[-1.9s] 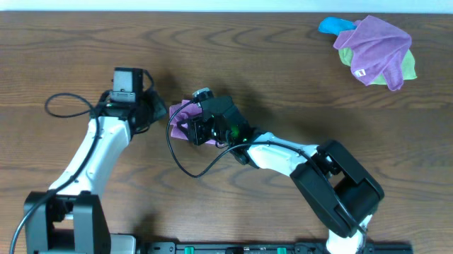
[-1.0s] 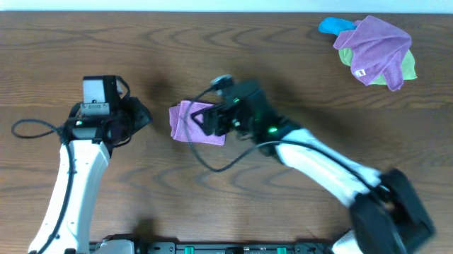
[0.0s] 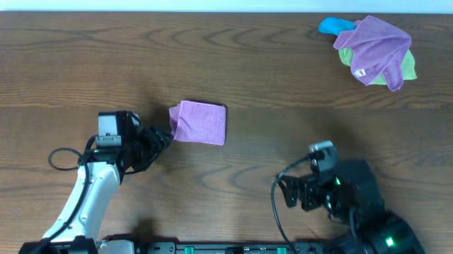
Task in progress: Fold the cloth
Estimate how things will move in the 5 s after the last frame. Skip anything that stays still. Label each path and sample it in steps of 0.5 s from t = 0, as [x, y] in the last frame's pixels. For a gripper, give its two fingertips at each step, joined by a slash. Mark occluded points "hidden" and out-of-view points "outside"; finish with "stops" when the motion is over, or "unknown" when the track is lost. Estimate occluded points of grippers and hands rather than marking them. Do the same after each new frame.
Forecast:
folded purple cloth: [198, 123] [198, 123] [198, 123] [208, 120] [197, 95] [181, 65] [168, 52] [157, 47] [151, 59] [150, 62] [149, 63]
robot's left gripper: [159, 151]/[172, 137] [166, 149]/[182, 131] [173, 139]/[189, 121] [188, 127]/[193, 121] [193, 114]/[193, 114] [176, 56]/[177, 56] [152, 31]/[152, 31] [143, 41]/[143, 41] [135, 59]/[137, 56] [125, 72]/[138, 54] [111, 78]/[127, 58]
robot's right gripper: [278, 178]/[310, 169] [283, 183]/[315, 177] stops

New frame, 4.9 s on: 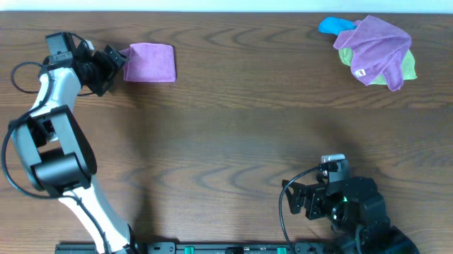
robot's left gripper: [113, 79]/[128, 59] [111, 78]/[136, 62] [112, 84]/[144, 72] [98, 128]/[136, 119] [102, 149]/[140, 142] [107, 159]/[144, 156] [114, 170]/[150, 172] [112, 176]/[147, 176] [112, 182]/[147, 181] stops

